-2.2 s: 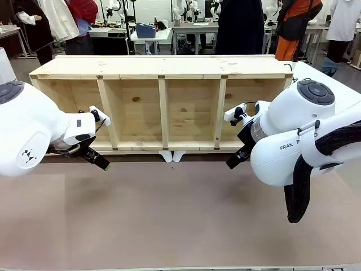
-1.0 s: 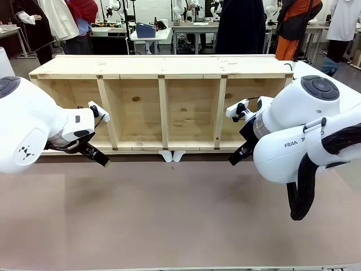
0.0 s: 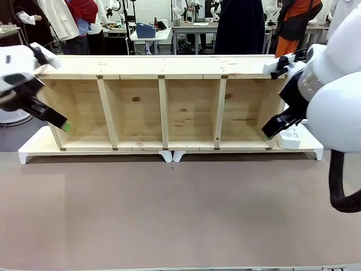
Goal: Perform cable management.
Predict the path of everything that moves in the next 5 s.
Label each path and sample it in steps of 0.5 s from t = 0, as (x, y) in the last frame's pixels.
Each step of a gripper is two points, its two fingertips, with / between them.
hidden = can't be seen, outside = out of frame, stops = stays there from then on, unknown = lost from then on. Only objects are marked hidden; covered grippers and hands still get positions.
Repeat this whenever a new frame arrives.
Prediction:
robot's left gripper: (69, 128)/(46, 115) (37, 118)/(10, 105) (27, 123)/outside stops
robot's right gripper: (294, 123)/(267, 137) (324, 111)/(293, 125) (335, 107)/(301, 121) stops

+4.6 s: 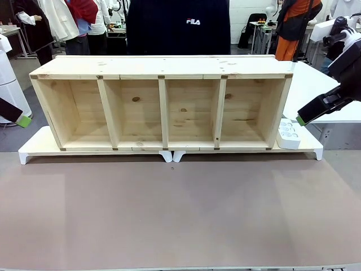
black power cord with plug: hidden hidden hidden hidden hidden hidden hidden hidden (130, 165) (129, 170) (129, 176)

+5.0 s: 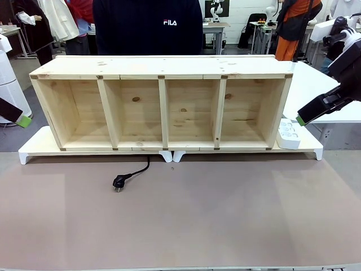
black power cord with plug: (129, 176) (129, 177) (129, 179) (124, 185) (122, 187) stops
robot's right gripper: (335, 107)/(301, 121) (335, 107)/(301, 121) (335, 107)/(301, 121) (335, 107)/(301, 121) (335, 107)/(301, 121) (335, 107)/(301, 121) (335, 107)/(301, 121) (334, 107)/(301, 121) (309, 103)/(274, 118) (264, 114)/(230, 127) (223, 125)/(189, 131)

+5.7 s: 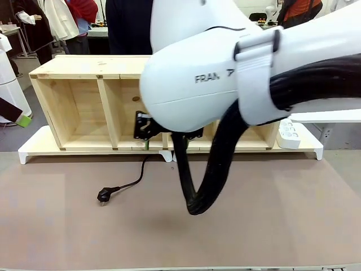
robot's right gripper: (185, 147)/(150, 147) (157, 159)/(122, 156) (154, 164)/(120, 161) (154, 163)/(120, 160) (153, 163)/(120, 160) (143, 169)/(110, 165) (128, 177)/(96, 171) (133, 181)/(106, 175) (126, 185)/(100, 178) (128, 188)/(105, 180) (128, 193)/(108, 185)

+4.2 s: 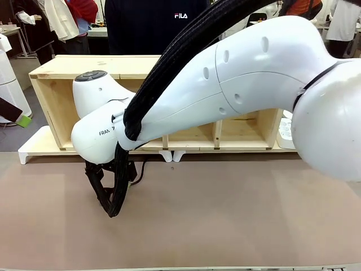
black power cord with plug: (122, 187) (122, 187) (122, 187) (122, 187) (122, 186) (122, 186) (122, 186) (122, 186) (122, 186) (129, 186) (141, 186)
robot's right gripper: (127, 187)/(102, 180) (128, 189)/(106, 180) (127, 195)/(110, 188) (122, 194)/(116, 191) (121, 194)/(117, 192) (120, 193)/(116, 192) (120, 193)/(116, 192) (120, 193)/(116, 192) (120, 193)/(116, 192) (117, 197)/(113, 195) (147, 193)/(142, 192)

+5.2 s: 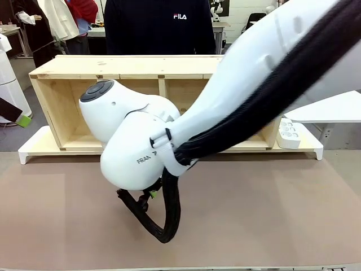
black power cord with plug: (146, 186) (155, 185) (163, 183) (173, 180) (183, 175) (193, 171) (195, 170) (198, 170) (211, 171) (235, 170) (250, 168)
robot's right gripper: (153, 195)/(148, 194) (164, 198)/(158, 197) (179, 198)/(174, 197) (185, 200)/(180, 198) (215, 206)/(210, 203) (230, 201)/(225, 198) (230, 200)/(225, 196) (230, 200)/(225, 196) (257, 187)/(253, 184) (301, 170)/(297, 166) (329, 161)/(325, 156)

